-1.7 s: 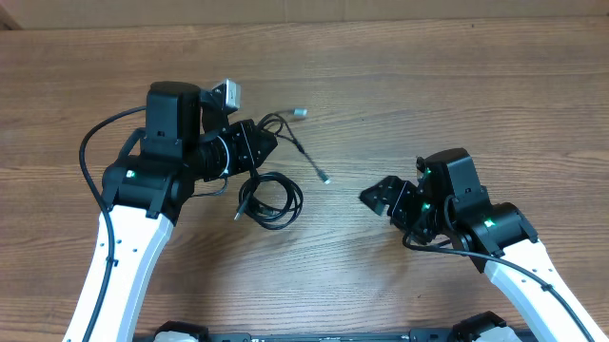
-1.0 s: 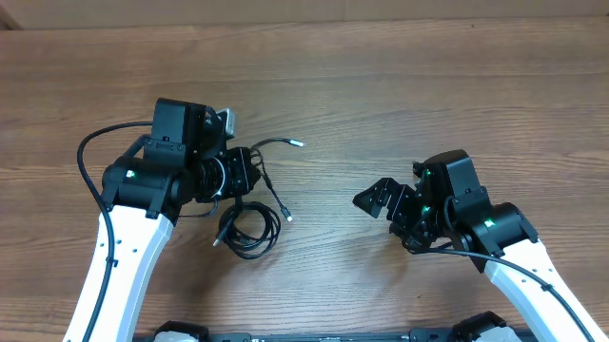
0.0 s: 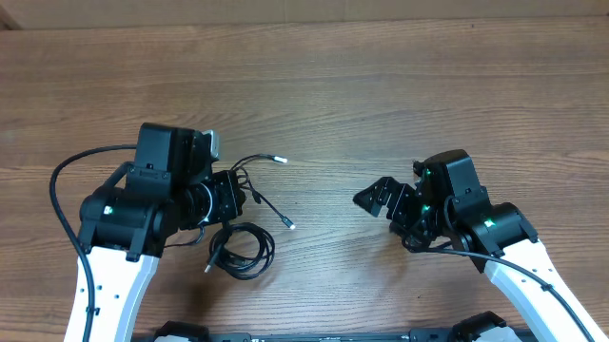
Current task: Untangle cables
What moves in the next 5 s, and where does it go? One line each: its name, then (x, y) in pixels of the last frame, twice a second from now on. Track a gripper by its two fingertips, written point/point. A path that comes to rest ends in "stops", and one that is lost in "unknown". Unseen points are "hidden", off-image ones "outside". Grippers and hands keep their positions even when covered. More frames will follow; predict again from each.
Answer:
short black USB cable: (243, 241) (246, 238) (250, 235) (253, 233) (255, 232) (257, 230) (256, 228) (258, 227) (268, 224) (293, 213) (312, 208)
long black cable: (242, 231) (245, 228) (248, 225) (251, 223) (253, 222) (254, 221) (253, 219) (255, 219) (263, 215) (282, 201) (296, 193)
black cable with silver plug: (245, 236) (248, 233) (252, 230) (255, 228) (257, 226) (258, 224) (258, 223) (260, 223) (268, 219) (287, 205) (300, 195)
robot's left gripper: (243, 197)/(243, 196) (244, 196)/(244, 196) (246, 192)/(246, 191) (247, 187)/(247, 187) (247, 187)/(247, 187) (244, 188)/(244, 188) (243, 188)/(243, 188) (243, 188)/(243, 188) (250, 188)/(250, 188) (286, 166)/(286, 166) (262, 170)/(262, 170)
robot's right gripper: (357, 200)/(390, 224) (351, 182)/(381, 204) (338, 214)/(361, 229) (339, 237)/(373, 251) (327, 224)/(362, 247) (324, 221)/(357, 247) (320, 221)/(338, 242) (275, 241)/(294, 250) (277, 234)/(304, 236) (350, 227)/(380, 248) (371, 214)/(404, 240)

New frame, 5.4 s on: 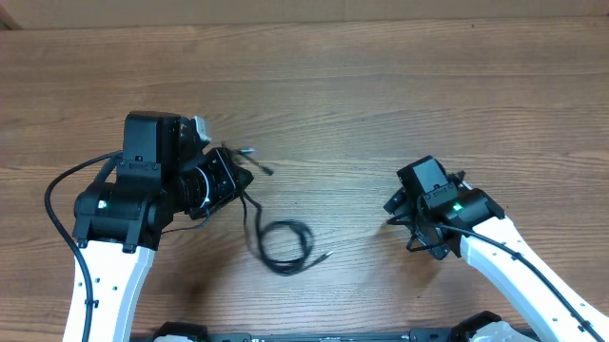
short black USB cable: (273, 236) (269, 237) (270, 224) (272, 202) (263, 215) (262, 210) (273, 205) (294, 197) (357, 199) (359, 173) (385, 180)
long black cable: (268, 222) (264, 224) (263, 211) (266, 193) (259, 206) (260, 202) (267, 197) (282, 188) (303, 193) (303, 171) (310, 164)
black cable with silver plug: (271, 224) (267, 226) (265, 212) (269, 194) (261, 207) (262, 202) (269, 197) (284, 188) (310, 198) (310, 173) (328, 177)
robot's left gripper: (250, 176)/(250, 176) (239, 177)/(240, 177) (241, 151)/(241, 151) (239, 144)/(239, 144) (232, 148)/(232, 148) (218, 144)/(218, 144) (218, 144)/(218, 144) (217, 145)/(217, 145) (173, 155)/(173, 155) (212, 120)/(212, 120) (265, 153)/(287, 124)
robot's right gripper: (398, 206)/(431, 238) (329, 212)/(361, 219) (291, 239)/(328, 227) (275, 237)/(314, 217) (277, 218)/(321, 205) (286, 237)/(328, 251) (268, 231)/(299, 257) (330, 222)/(330, 222) (423, 218)/(423, 218) (405, 160)/(405, 160) (412, 147)/(457, 158)

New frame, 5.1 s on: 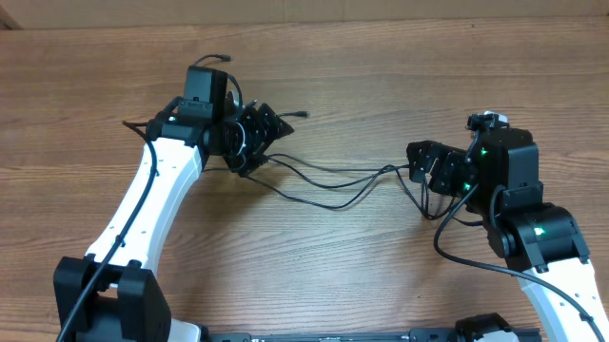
short black USB cable: (390, 181) (390, 181) (397, 181) (404, 181) (404, 181) (389, 162) (382, 141) (378, 120) (357, 119) (329, 135) (330, 169)
robot's left gripper: (267, 157)/(291, 130) (280, 203)/(311, 188) (315, 190)/(358, 200) (345, 174)/(373, 186) (363, 187)/(364, 188) (371, 156)/(372, 156) (377, 113)/(377, 113) (374, 81)/(375, 81) (361, 66)/(361, 66) (298, 107)/(299, 107) (296, 129)/(296, 129)
robot's right gripper: (412, 148)/(457, 160) (399, 160)/(442, 170) (425, 199)/(469, 200) (424, 213)/(469, 216) (424, 218)/(469, 221) (424, 226)/(469, 230) (419, 218)/(462, 220) (396, 208)/(431, 188) (325, 183)/(353, 150) (323, 146)/(323, 146) (357, 160)/(357, 160)

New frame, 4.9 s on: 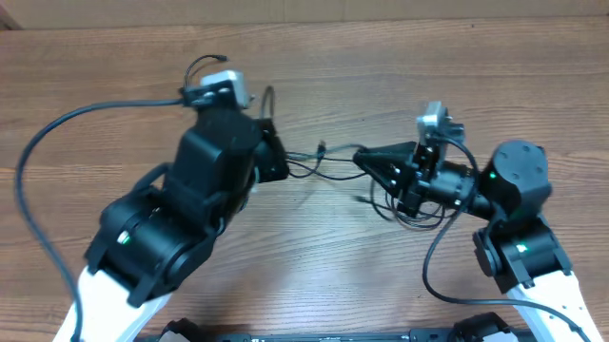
short black USB cable: (322, 160) (364, 204) (348, 181) (350, 185) (352, 181) (360, 169) (372, 162) (375, 177) (355, 205) (336, 206) (328, 205)
robot's left gripper: (271, 125)/(272, 125) (347, 173)/(348, 173) (335, 176)/(335, 176) (345, 178)/(345, 178) (353, 180)/(353, 180) (361, 189)/(361, 190) (345, 180)/(351, 189) (324, 167)/(337, 181) (292, 150)/(310, 156) (229, 142)/(257, 135) (196, 146)/(226, 132)
robot's right gripper: (357, 155)/(357, 155) (358, 167)/(358, 167) (371, 156)/(371, 156) (359, 160)/(363, 156) (345, 168)/(360, 149) (345, 147)/(359, 130) (358, 131)/(358, 131) (399, 130)/(399, 130) (369, 201)/(369, 201) (340, 202)/(340, 202) (317, 183)/(317, 183)

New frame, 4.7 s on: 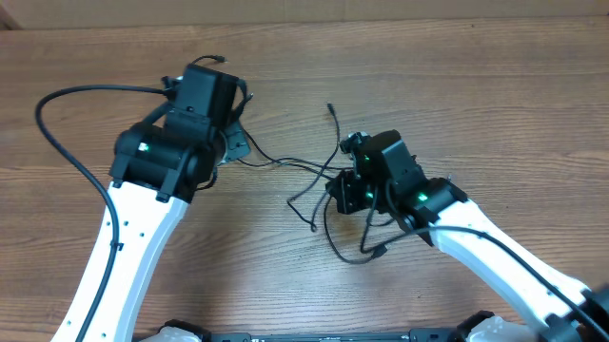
short black USB cable: (330, 199) (326, 209) (339, 228) (357, 236) (359, 217) (377, 235) (370, 257) (356, 153) (355, 176) (334, 201) (316, 209)
robot's left gripper: (206, 144)/(234, 133) (193, 146)/(227, 131) (183, 152)/(235, 130) (182, 157)/(234, 135) stops
robot's right gripper: (328, 186)/(328, 186) (317, 187)/(317, 187) (356, 213)/(356, 213) (403, 234)/(403, 234) (383, 195)/(383, 195) (408, 162)/(408, 162) (368, 185)/(368, 185) (366, 71)/(366, 71) (395, 107)/(395, 107) (353, 167)/(353, 167) (328, 182)/(329, 182)

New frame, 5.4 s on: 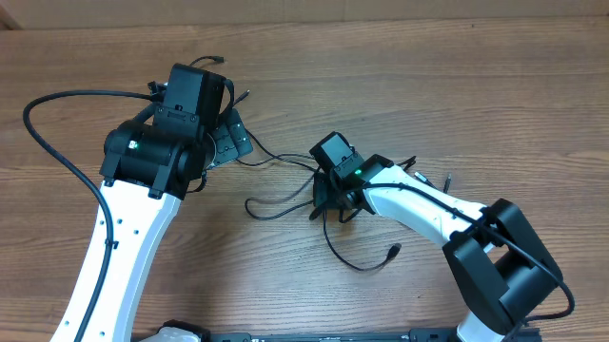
short black USB cable: (315, 212) (311, 206) (320, 206) (328, 207) (334, 207) (327, 204) (323, 204) (328, 210) (324, 197) (388, 154) (536, 97)
robot's right gripper: (324, 194)/(330, 194) (324, 188)/(337, 191) (322, 192)/(322, 192) (346, 191)/(346, 191) (455, 128)/(460, 130) (344, 187)/(383, 196) (313, 195)/(344, 197) (335, 201)/(336, 201) (348, 146)/(348, 146) (388, 173)/(388, 173) outside

